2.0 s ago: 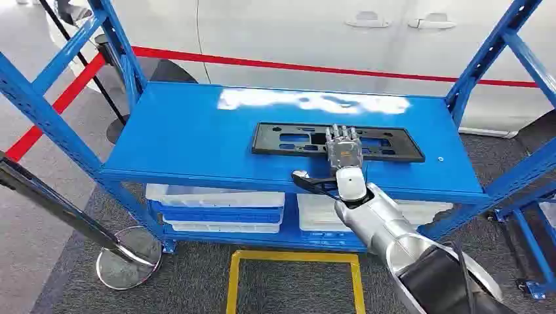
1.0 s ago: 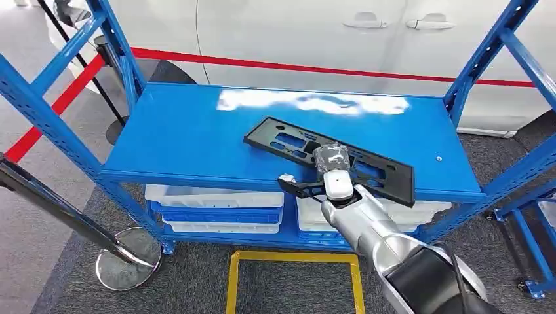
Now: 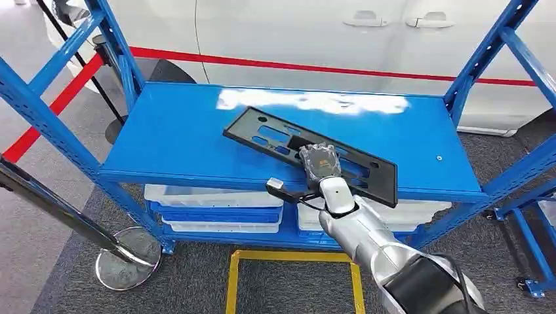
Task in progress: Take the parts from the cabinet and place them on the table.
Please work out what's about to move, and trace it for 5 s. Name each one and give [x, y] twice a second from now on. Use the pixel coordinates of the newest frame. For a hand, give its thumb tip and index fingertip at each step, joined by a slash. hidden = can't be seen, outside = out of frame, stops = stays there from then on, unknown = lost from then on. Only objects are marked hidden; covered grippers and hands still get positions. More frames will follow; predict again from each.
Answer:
black license plate holder: [315, 153] [299, 104] [307, 98] [310, 98] [311, 98] [307, 96] [302, 93] [291, 92] [252, 98] [225, 103] [222, 108]
five-fingered robot hand: [307, 163]/[301, 149] [305, 140]/[298, 111] [314, 139]/[307, 107] [317, 139]/[310, 107] [318, 138]/[311, 106] [315, 136]/[308, 104] [312, 134]/[304, 102] [304, 133]/[294, 102] [270, 139]/[257, 110] [247, 143]/[232, 114] [242, 147]/[228, 118]

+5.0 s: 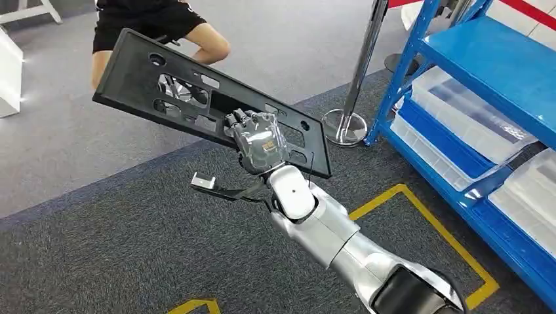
black license plate holder: [222, 108] [240, 101] [240, 103] [240, 100] [240, 97] [237, 95] [237, 99] [242, 104] [247, 108] [237, 104] [233, 107]
five-fingered robot hand: [242, 147]/[228, 118] [261, 139]/[248, 108] [261, 141]/[248, 111] [261, 138]/[247, 108] [261, 135]/[247, 105] [259, 133]/[244, 102] [258, 136]/[243, 106] [261, 139]/[246, 110] [264, 142]/[250, 114] [254, 137]/[240, 110] [248, 139]/[234, 112]

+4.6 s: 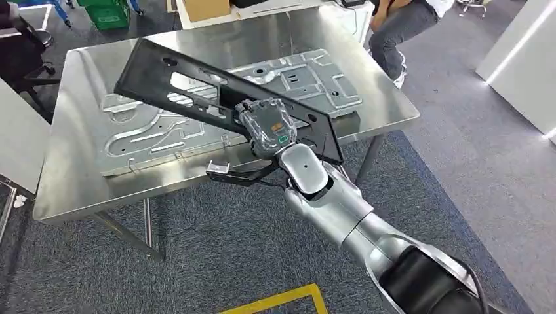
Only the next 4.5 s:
black license plate holder: [235, 103] [233, 109] [229, 113] [221, 116] [214, 118] [215, 122] [215, 126] [234, 131] [279, 153] [288, 153]
five-fingered robot hand: [251, 136]/[238, 108] [247, 140]/[233, 112] [241, 143]/[226, 116] [232, 145]/[216, 119] [226, 146]/[210, 121] [226, 150]/[211, 125] [227, 153]/[211, 129] [237, 154]/[222, 132] [271, 168]/[261, 151] [281, 168]/[271, 152]

